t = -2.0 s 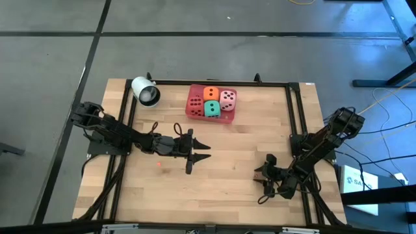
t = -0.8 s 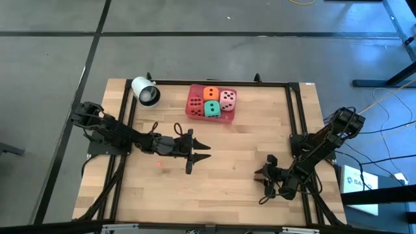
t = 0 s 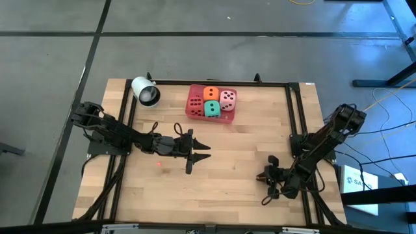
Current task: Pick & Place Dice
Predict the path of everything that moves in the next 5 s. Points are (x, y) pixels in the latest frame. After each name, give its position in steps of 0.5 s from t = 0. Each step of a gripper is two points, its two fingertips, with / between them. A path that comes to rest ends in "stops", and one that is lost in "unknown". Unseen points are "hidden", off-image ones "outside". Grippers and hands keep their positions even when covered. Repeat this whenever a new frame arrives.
small reddish die: (257, 176) (254, 179) (247, 166) (240, 152) (240, 152) (236, 150) hidden hidden hidden hidden hidden
robot's left gripper: (210, 150)/(210, 156) (210, 149)/(210, 155) (212, 145)/(211, 151) (226, 142)/(226, 147) (236, 140)/(236, 145) (236, 145)/(235, 150) (236, 146)/(235, 150) (236, 145)/(235, 148) (236, 144)/(236, 146) stops
robot's right gripper: (258, 179)/(258, 177) (253, 181)/(253, 178) (242, 164)/(242, 161) (238, 150)/(238, 148) (241, 153)/(241, 151) (236, 151)/(236, 149) (232, 145)/(232, 143) (232, 145)/(232, 143) (232, 146)/(232, 143) (231, 150)/(232, 140) (231, 148)/(233, 135)

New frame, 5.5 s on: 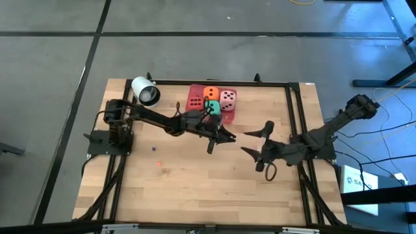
robot's left gripper: (235, 136)/(235, 137) (221, 115)/(221, 117) (216, 102)/(217, 103) (206, 90)/(206, 91) (213, 89)/(213, 90) (227, 103)/(227, 104) (227, 106)/(227, 107) (228, 109)/(228, 110) (228, 107)/(228, 110) (228, 105)/(229, 111) (226, 100)/(227, 107)
robot's right gripper: (240, 147)/(243, 134) (251, 143)/(254, 130) stops

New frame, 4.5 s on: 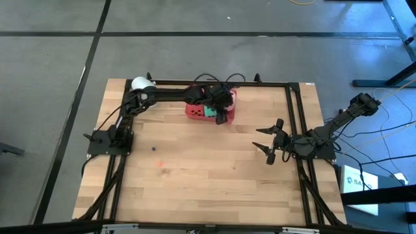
robot's left gripper: (228, 105)/(229, 111) (226, 100)/(227, 107) (207, 117)/(208, 124) (177, 138)/(180, 145) (155, 149)/(159, 155) (150, 148)/(155, 154) (151, 149)/(155, 154) (153, 148)/(158, 153) (152, 148)/(157, 153) (154, 149)/(157, 152) (157, 152)/(158, 153)
robot's right gripper: (253, 142)/(256, 130) (252, 142)/(256, 129) (252, 146)/(254, 133) (244, 149)/(245, 137) (235, 154)/(237, 142) (233, 152)/(234, 141) (233, 156)/(233, 145) stops

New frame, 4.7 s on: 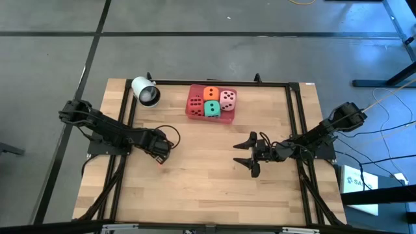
robot's left gripper: (155, 150)/(157, 152) (157, 152)/(159, 153) (157, 152)/(161, 156) (156, 154)/(160, 157) (158, 156)/(159, 156) (170, 151)/(170, 152) (193, 129)/(193, 130) (206, 132)/(206, 133) (215, 131)/(215, 132) (216, 131)/(216, 131) (216, 127)/(216, 128)
robot's right gripper: (233, 158)/(233, 147) (233, 158)/(233, 147) (233, 159)/(233, 147) (233, 160)/(233, 148) (233, 160)/(233, 148) (234, 161)/(233, 149) (229, 155)/(228, 145) (226, 140)/(225, 132) (220, 138)/(218, 131) (216, 135)/(212, 128) (215, 135)/(212, 129)

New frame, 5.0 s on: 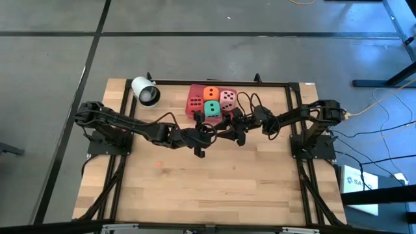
robot's left gripper: (216, 127)/(216, 128) (216, 126)/(216, 127) (215, 124)/(215, 125) (215, 120)/(215, 121) (216, 119)/(216, 124) (212, 112)/(214, 121) (204, 110)/(205, 120) (193, 106)/(196, 115) stops
robot's right gripper: (215, 135)/(212, 129) (215, 134)/(212, 130) (214, 133)/(213, 132) (214, 134)/(213, 132) (214, 132)/(214, 131) (215, 131)/(214, 130) (217, 124)/(216, 123) (218, 111)/(219, 109) (225, 107)/(225, 106) (225, 113)/(225, 112) (224, 116)/(225, 114)

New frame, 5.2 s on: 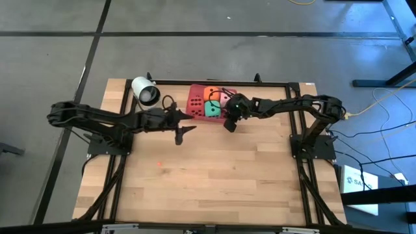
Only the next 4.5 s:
robot's left gripper: (193, 110)/(195, 118) (194, 110)/(196, 118) (190, 110)/(193, 118) (179, 124)/(181, 132) (162, 150)/(164, 156) (157, 159)/(159, 167) (160, 161)/(162, 169) (161, 161)/(162, 168) (161, 162)/(161, 166) (161, 164)/(161, 166)
robot's right gripper: (225, 116)/(225, 115) (224, 118)/(227, 114) (220, 108)/(223, 101) (231, 117)/(231, 111) (231, 134)/(230, 127) (227, 146)/(227, 140) (225, 149)/(225, 142) stops

